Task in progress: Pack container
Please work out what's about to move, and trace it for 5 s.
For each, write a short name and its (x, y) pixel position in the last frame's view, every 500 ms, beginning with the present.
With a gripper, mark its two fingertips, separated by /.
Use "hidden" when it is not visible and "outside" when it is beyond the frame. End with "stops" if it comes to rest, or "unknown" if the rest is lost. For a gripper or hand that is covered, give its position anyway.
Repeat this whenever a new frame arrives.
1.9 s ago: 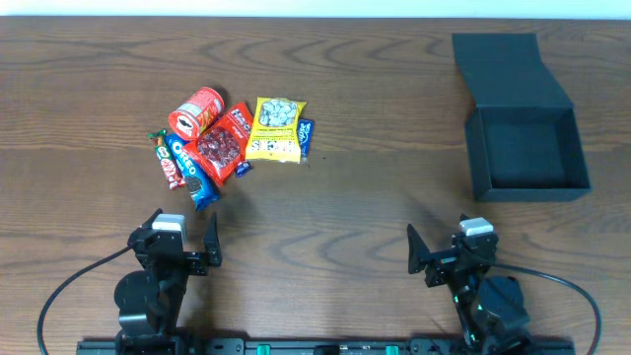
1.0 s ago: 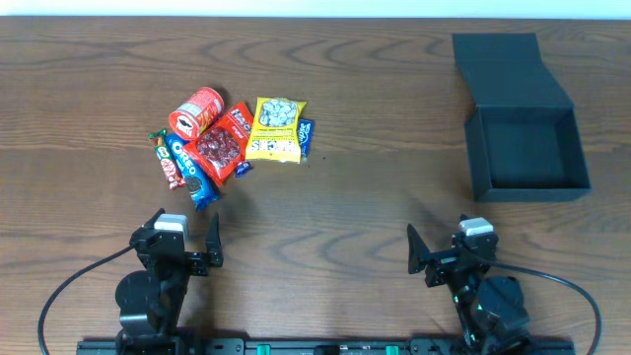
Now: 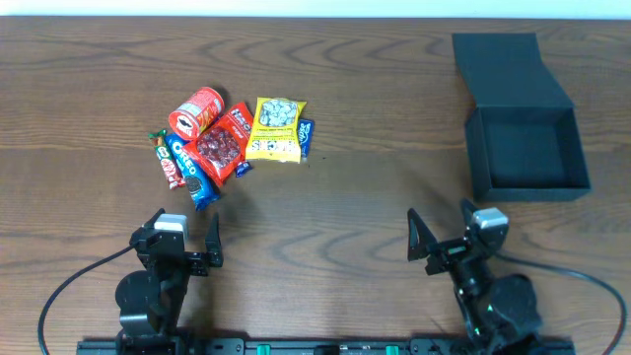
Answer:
dark box with hinged lid: (522, 117) (522, 117) (522, 117) (522, 117) (451, 114) (396, 115) (374, 121) (371, 124) stops
robot's left gripper: (166, 210)/(216, 215) (166, 210)/(216, 215) (166, 210)/(216, 215) (166, 210)/(216, 215) (166, 210)/(216, 215) (166, 210)/(216, 215) (166, 210)/(216, 215) (166, 210)/(216, 215) (166, 210)/(216, 215) (166, 210)/(216, 215) (200, 214)/(241, 222)
robot's right gripper: (412, 212)/(460, 202) (417, 139)/(475, 131) (478, 126)/(529, 127) (469, 154)/(490, 153) (428, 151)/(428, 151) (339, 154)/(339, 154) (321, 160)/(321, 160) (298, 160)/(342, 166) (298, 117)/(351, 98) (397, 174)/(454, 150) (415, 205)/(471, 177)

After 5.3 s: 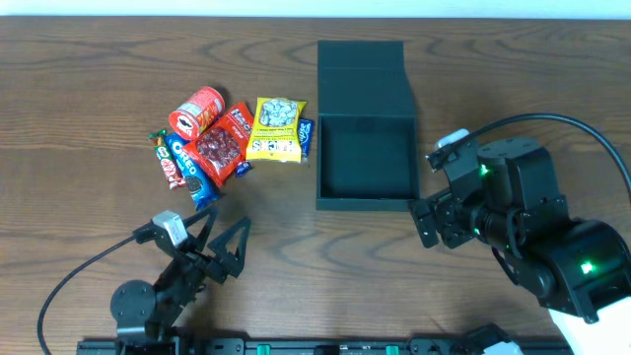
yellow candy bag: (275, 129) (275, 129) (275, 129) (275, 129) (275, 129) (275, 127) (278, 122) (279, 73) (336, 101) (354, 145) hidden
robot's left gripper: (216, 209)/(248, 219) (211, 188)/(250, 197) (237, 129)/(279, 147) (262, 103)/(300, 119) (261, 118)/(299, 130) (275, 127)/(289, 131) (284, 123)/(284, 123) (273, 68)/(274, 69) (344, 107)/(345, 107) (365, 152)/(366, 152) (347, 156)/(363, 159)
robot's right gripper: (410, 205)/(464, 177) (404, 193)/(459, 168) (403, 139)/(457, 124) (430, 110)/(479, 103) (434, 107)/(482, 101) (434, 107)/(482, 101) (434, 107)/(482, 101) (435, 100)/(484, 94) (487, 87)/(535, 100) (505, 89)/(552, 106) (500, 95)/(547, 112)

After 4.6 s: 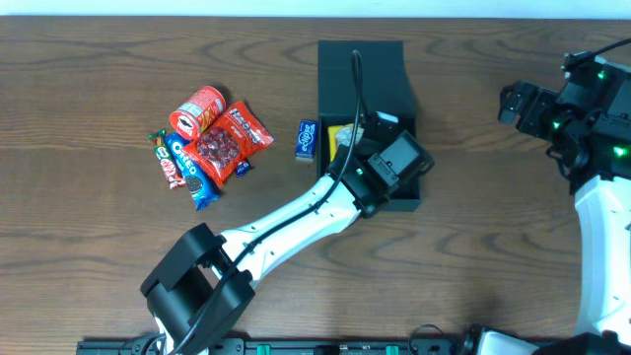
yellow candy bag: (355, 154) hidden hidden (348, 174) (345, 178) stops
robot's left gripper: (359, 154)/(360, 154) (335, 154)/(374, 162) (360, 155)/(361, 155) (364, 177)/(365, 177) (358, 186)/(359, 186) (365, 163)/(366, 163) (295, 121)/(296, 121) (207, 109)/(248, 105) (217, 123)/(259, 138) (217, 134)/(255, 153) (222, 140)/(238, 149)

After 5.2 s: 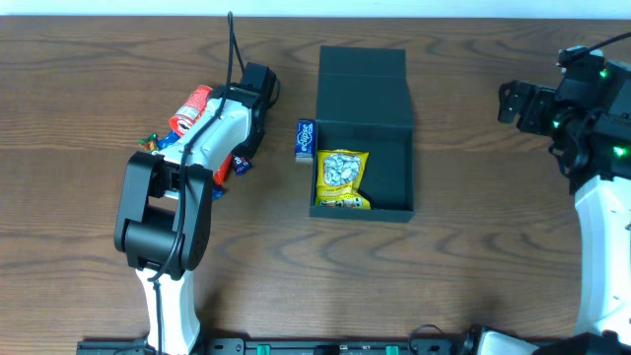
dark box with hinged lid: (363, 134) (363, 134) (379, 137) (394, 140) (397, 141) (397, 141) (395, 141) (387, 141) (371, 140) (362, 138) (355, 138)
yellow candy bag: (342, 179) (342, 179) (360, 184) (379, 188) (383, 189) (383, 189) (380, 189) (373, 189) (355, 188) (345, 186) (338, 185)
red candy bag: (225, 142) (241, 130) (289, 141) (337, 152) (356, 151) (368, 148) (369, 144) (355, 138) (352, 142) (351, 144) (346, 148)
dark blue Dairy Milk bar: (230, 145) (247, 138) stops
robot's left gripper: (222, 141)/(232, 146) (237, 126)/(240, 128) (290, 118)/(293, 119) (340, 150)/(342, 150) (354, 139)/(356, 139) (375, 141)/(377, 141) (368, 136)/(370, 136) (352, 130)/(354, 129) (348, 134)/(350, 133) stops
robot's right gripper: (502, 88)/(553, 98) (502, 88)/(553, 97) (503, 88)/(553, 97) (505, 91)/(556, 103) (511, 121)/(551, 134) (515, 146)/(515, 146) (460, 162)/(460, 162) (444, 162)/(444, 162) (428, 160)/(428, 160) (415, 161)/(415, 161) (402, 155)/(402, 155)

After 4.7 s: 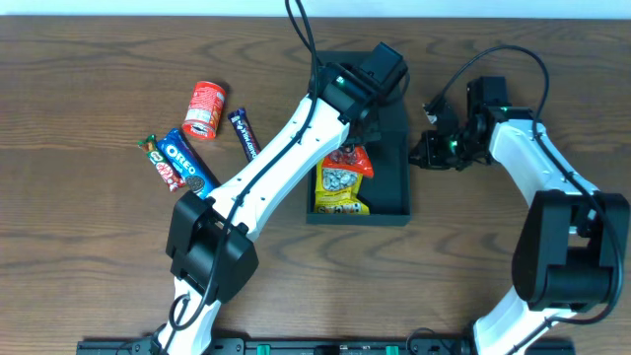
dark box with hinged lid: (359, 138) (353, 137) (347, 136) stops
yellow candy bag: (341, 185) (335, 184) (329, 184) stops
red candy bag: (350, 145) (343, 150) (337, 156) (334, 166) (332, 178) (332, 173) (332, 173) (332, 173) (332, 172) (331, 169) (329, 168)
robot's left gripper: (347, 134)/(349, 134) (338, 136)/(340, 136) (334, 138)/(335, 138) (334, 165)/(336, 165) (320, 173)/(337, 173) (313, 153)/(356, 157) (340, 150)/(341, 150) (340, 159)/(341, 159) (339, 166)/(340, 166) (332, 166)/(333, 166) (328, 155)/(329, 155)
robot's right gripper: (409, 159)/(409, 159) (397, 152)/(397, 152) (406, 146)/(406, 146) (458, 103)/(458, 103) stops

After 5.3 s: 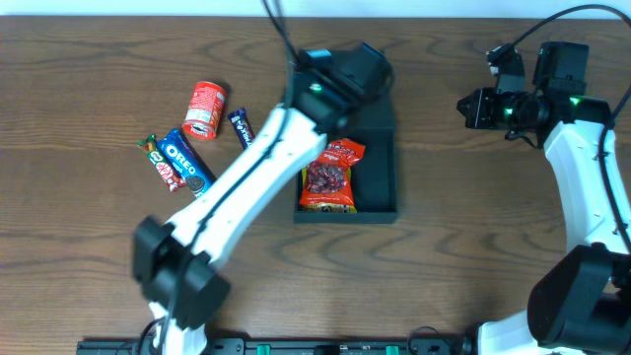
small red Pringles can: (204, 109) (204, 109) (204, 109) (207, 111) (210, 112) (210, 112) (203, 113) (203, 115) (202, 115) (211, 105) (220, 95)
robot's left gripper: (311, 115)/(312, 115) (187, 78)/(237, 76) (173, 84)/(216, 90) (191, 95)/(230, 103) (189, 101)/(228, 110) (188, 103)/(227, 112) (187, 108)/(221, 113) (190, 115)/(221, 119) (192, 115)/(219, 119) (193, 117)/(219, 119) (192, 101)/(219, 104)

